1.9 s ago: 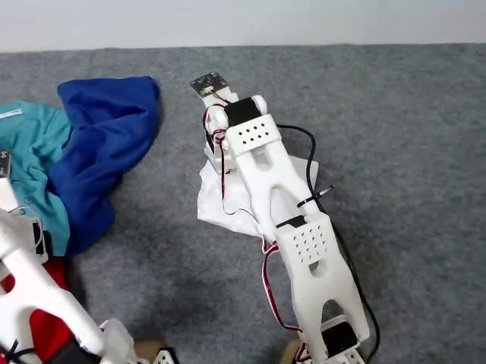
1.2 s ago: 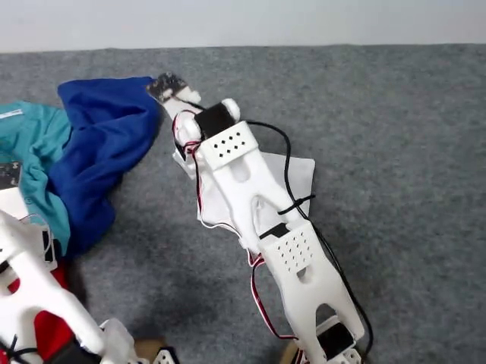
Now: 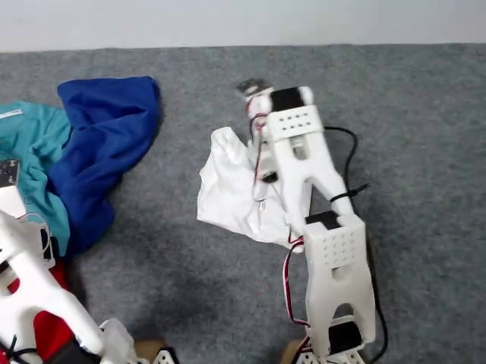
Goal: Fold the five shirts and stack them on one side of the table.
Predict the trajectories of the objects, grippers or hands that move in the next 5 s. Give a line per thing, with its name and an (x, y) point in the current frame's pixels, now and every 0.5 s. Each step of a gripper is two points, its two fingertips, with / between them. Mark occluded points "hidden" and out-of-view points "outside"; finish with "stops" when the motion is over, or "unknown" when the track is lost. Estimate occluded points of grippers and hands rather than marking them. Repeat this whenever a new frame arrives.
left gripper: (27, 260)/(36, 259) (27, 259)/(36, 258) (27, 259)/(36, 258) (27, 259)/(36, 258) (32, 264)/(41, 262) (31, 263)/(40, 262) (32, 263)/(42, 262) (36, 264)/(45, 263) stops
right gripper: (259, 208)/(264, 206) (204, 212)/(210, 209) (206, 190)/(212, 186) (200, 213)/(206, 209) (187, 194)/(194, 190) (208, 198)/(214, 194) (196, 222)/(202, 219) (220, 205)/(226, 201) (238, 191)/(244, 188) (219, 199)/(226, 196) (201, 207)/(207, 204)

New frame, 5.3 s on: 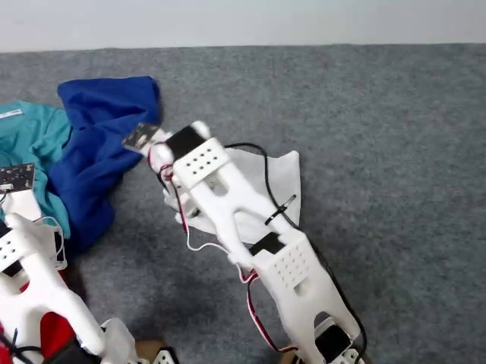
white shirt: (243, 191) (243, 192) (243, 193) (243, 193) (243, 196) (247, 198) (253, 199) stops
left gripper: (38, 262)/(47, 262) (39, 262)/(49, 261) (43, 259)/(52, 259) (46, 258)/(55, 257) (46, 258)/(55, 257) (46, 258)/(55, 257) (46, 258)/(55, 257) (46, 258)/(55, 257) (46, 258)/(55, 257) (46, 258)/(55, 257) (70, 246)/(79, 247)
right gripper: (188, 213)/(194, 209) (195, 207)/(202, 203) (219, 181)/(226, 177) (198, 225)/(204, 221) (219, 196)/(226, 192) (255, 186)/(262, 184) (291, 194)/(297, 192) (254, 181)/(261, 178) (224, 168)/(231, 165) (225, 148)/(232, 145) (243, 137)/(250, 134)

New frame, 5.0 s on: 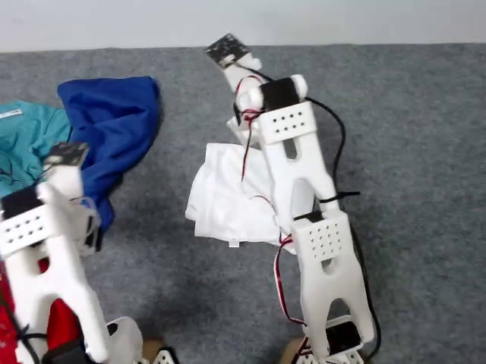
left gripper: (70, 246)/(79, 247) (137, 227)/(147, 229) (153, 221)/(163, 224) (169, 224)/(178, 227) (169, 216)/(189, 227) (180, 219)/(194, 229) (194, 225)/(201, 230) (198, 213)/(203, 216) (192, 201)/(197, 204) (184, 196)/(189, 199) (172, 191)/(184, 198)
right gripper: (243, 137)/(250, 134) (310, 154)/(317, 152) (357, 201)/(365, 201) (361, 231)/(369, 233) stops

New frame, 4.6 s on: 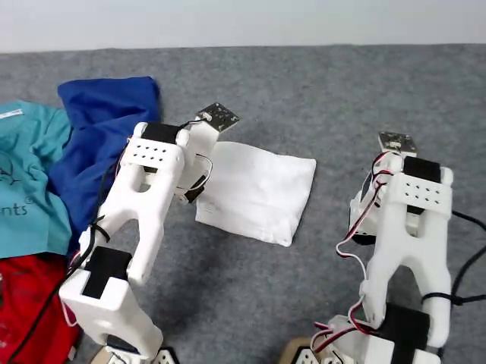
left gripper: (184, 196)/(189, 199) (169, 190)/(183, 198) (149, 187)/(164, 195) (152, 186)/(167, 194) (182, 195)/(193, 200) (204, 203)/(211, 207) (200, 196)/(208, 200) (148, 174)/(157, 177) (117, 169)/(126, 172) (110, 169)/(119, 172) (108, 170)/(117, 172)
right gripper: (360, 231)/(368, 232) (359, 231)/(368, 232) (358, 233)/(367, 233) (317, 214)/(326, 212) (303, 194)/(311, 192) (300, 176)/(308, 173) (296, 164)/(303, 161) (291, 191)/(301, 188) (289, 207)/(308, 202) (289, 206)/(313, 201) (290, 201)/(316, 198)

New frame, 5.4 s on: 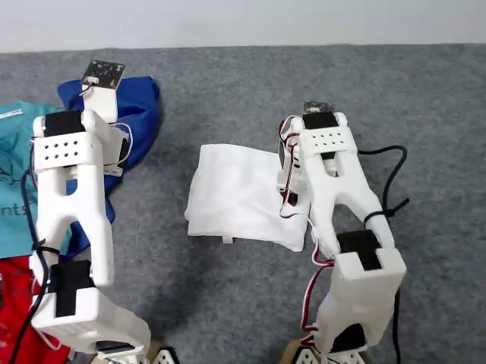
white shirt: (251, 195) (254, 192) (268, 179) (279, 166) (283, 155) (283, 155) (283, 155) (283, 155) (282, 154) stops
left gripper: (106, 170)/(115, 172) (106, 172)/(115, 174) (107, 174)/(116, 176) (108, 175)/(117, 178) (108, 176)/(117, 179) (107, 178)/(116, 181) (105, 183)/(114, 185) (95, 188)/(104, 190) (65, 193)/(74, 194) stops
right gripper: (290, 197)/(319, 195) (291, 190)/(313, 187) (306, 172)/(319, 170) (313, 153)/(321, 149) (309, 131)/(321, 123) (306, 118)/(325, 110) (285, 137)/(302, 132) (259, 154)/(275, 152) (224, 161)/(236, 158) (219, 155)/(230, 151) (230, 151)/(243, 150)

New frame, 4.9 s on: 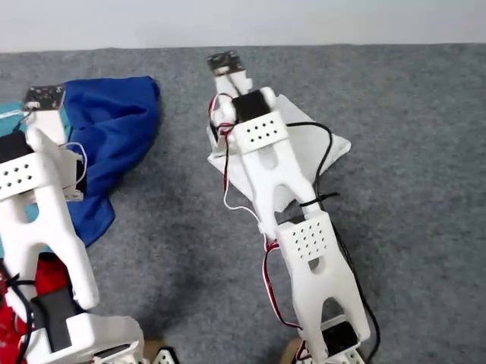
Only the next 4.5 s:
white shirt: (279, 153) (279, 153) (279, 153) (280, 153) (283, 151) (313, 159) (382, 187) (451, 215) (467, 222) (467, 222)
left gripper: (65, 195)/(74, 196) (69, 200)/(78, 201) (71, 204)/(80, 205) (71, 203)/(80, 203) (71, 202)/(80, 202) (76, 201)/(85, 202) (88, 201)/(97, 202) (100, 200)/(109, 202) stops
right gripper: (224, 152)/(236, 149) (254, 146)/(268, 151) (281, 143)/(298, 156) (290, 147)/(306, 161) (298, 145)/(306, 153) (331, 160)/(337, 165) (396, 197)/(402, 202) (462, 234)/(467, 240) (475, 239)/(484, 254) outside

